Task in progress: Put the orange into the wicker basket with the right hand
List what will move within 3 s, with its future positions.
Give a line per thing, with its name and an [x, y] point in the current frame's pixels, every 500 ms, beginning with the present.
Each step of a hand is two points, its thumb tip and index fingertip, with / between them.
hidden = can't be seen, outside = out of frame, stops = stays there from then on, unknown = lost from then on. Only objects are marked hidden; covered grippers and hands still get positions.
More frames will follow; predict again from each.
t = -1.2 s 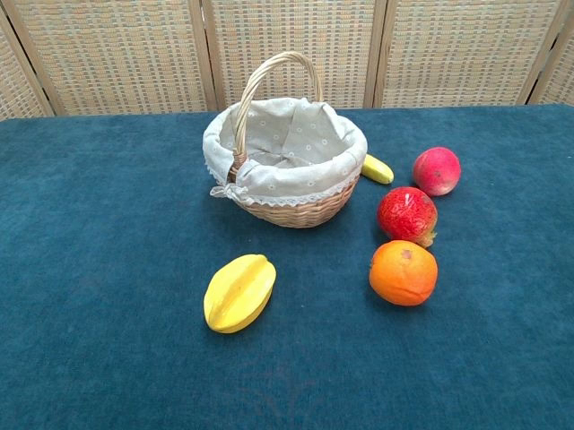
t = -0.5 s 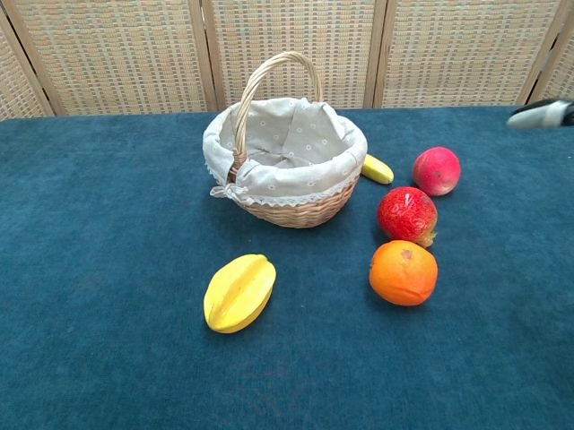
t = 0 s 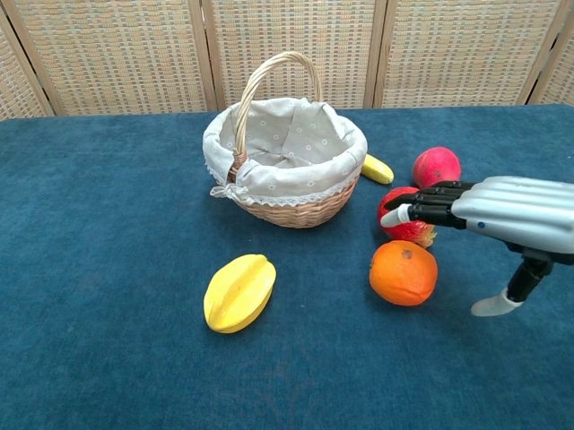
orange: [404, 272] [404, 272] [395, 172] [340, 109] [322, 133] [317, 175] [316, 173]
red pomegranate: [407, 216] [411, 217] [407, 208] [410, 206] stops
right robot hand: [474, 310]/[382, 222] [427, 309]/[367, 259] [402, 205]/[361, 148] [337, 135]/[314, 85] [327, 135]/[304, 80] [335, 149]/[306, 85] [518, 204]/[456, 99]

